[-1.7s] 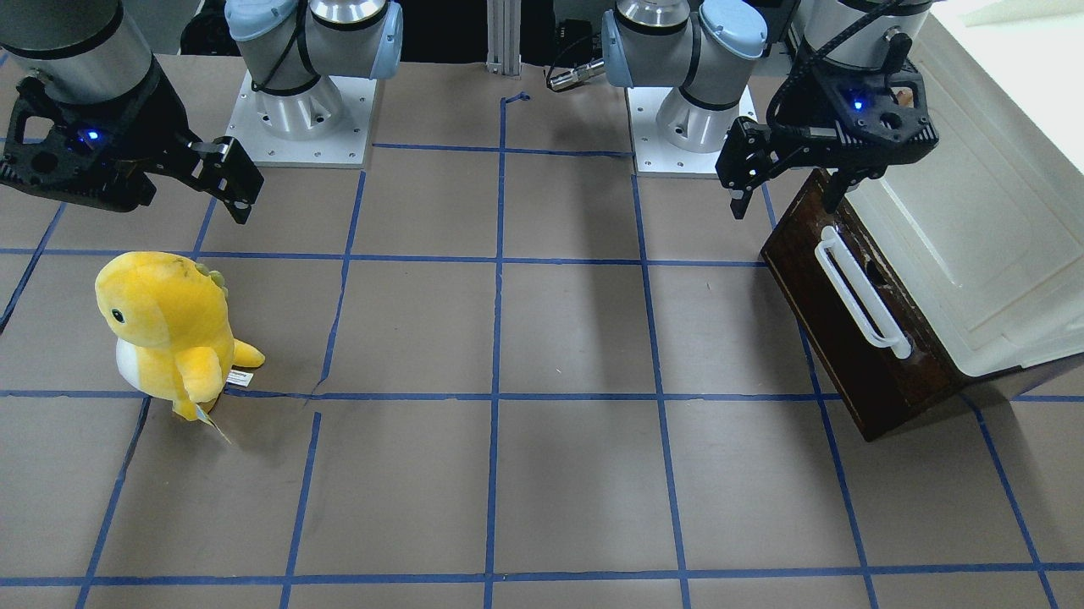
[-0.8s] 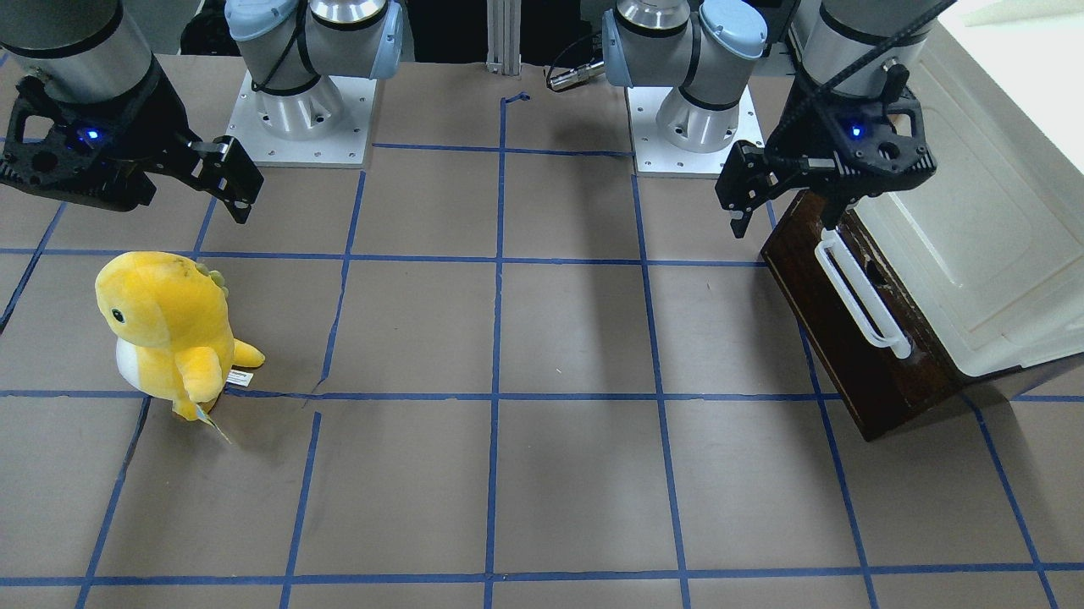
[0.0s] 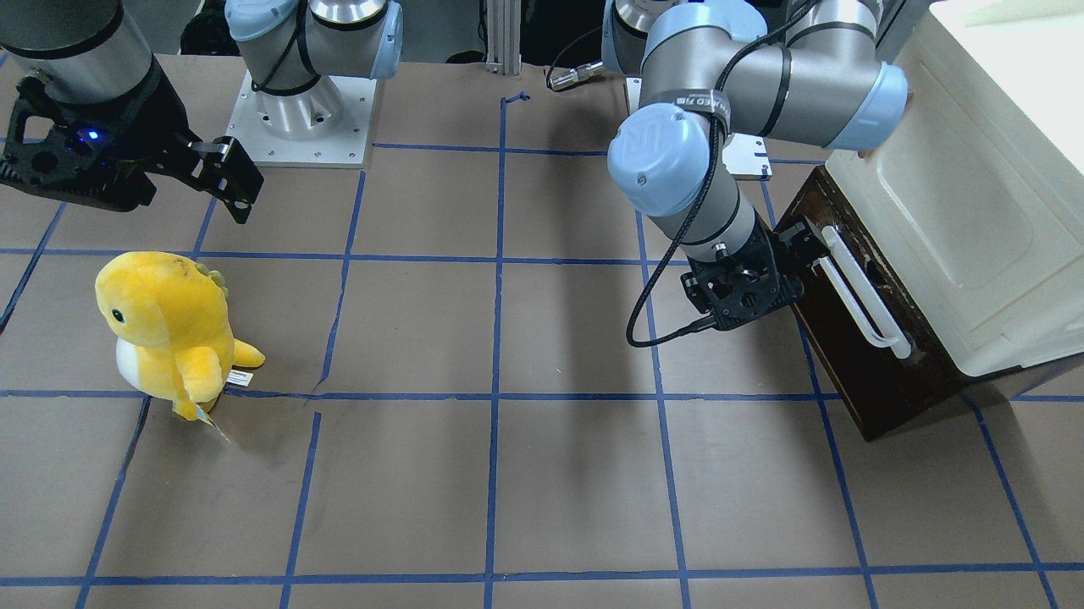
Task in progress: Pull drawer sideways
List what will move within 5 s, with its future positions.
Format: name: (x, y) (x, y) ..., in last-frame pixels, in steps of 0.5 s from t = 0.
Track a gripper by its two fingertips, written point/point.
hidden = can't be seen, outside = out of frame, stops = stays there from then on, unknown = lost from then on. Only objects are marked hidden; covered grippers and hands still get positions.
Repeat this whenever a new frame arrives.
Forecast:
robot's left gripper: (810, 281)/(742, 315) (837, 289)/(777, 324) (854, 290)/(801, 325) (865, 305)/(815, 338) (877, 309)/(835, 337) (880, 311)/(844, 334) (885, 312)/(855, 330) (883, 315)/(855, 332) (878, 317)/(857, 330) (873, 320)/(861, 328) (871, 323)/(861, 329)

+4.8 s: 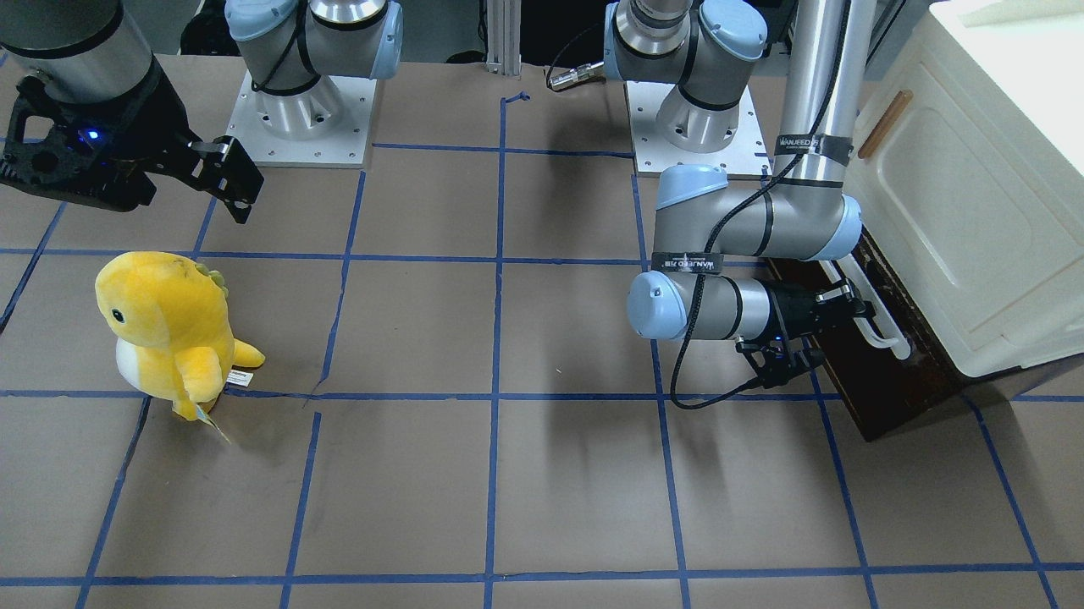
dark brown drawer with white handle: (898, 299) (892, 301) (887, 302) (883, 304) (878, 305) (874, 306) (868, 307) (863, 308) (859, 309) stops
robot's left gripper: (872, 322)/(861, 328) (870, 325)/(860, 332) (855, 331)/(845, 337) (847, 333)/(836, 338) (841, 334)/(830, 339) (831, 337)/(820, 343) (824, 340)/(813, 346) (815, 344)/(804, 349) (811, 346)/(800, 352) (810, 350)/(798, 355) (801, 352)/(791, 357)

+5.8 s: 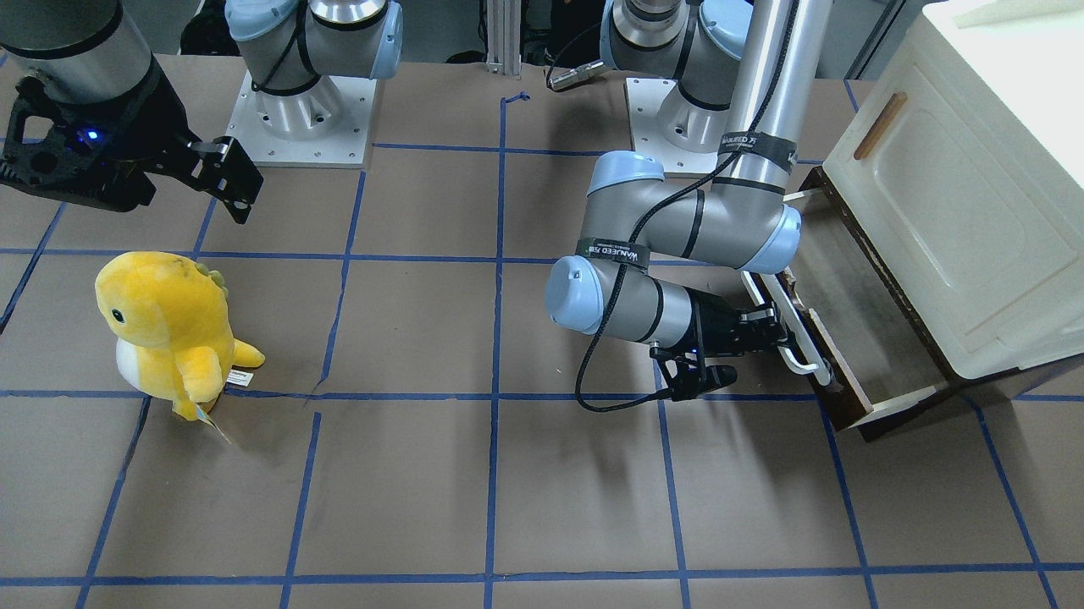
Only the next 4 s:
robot's left gripper: (795, 352)/(784, 357) (794, 352)/(783, 357) (797, 341)/(755, 358) (770, 327)/(698, 340) (756, 267)/(673, 270) (781, 211)/(700, 208) (783, 206)/(703, 198) stops

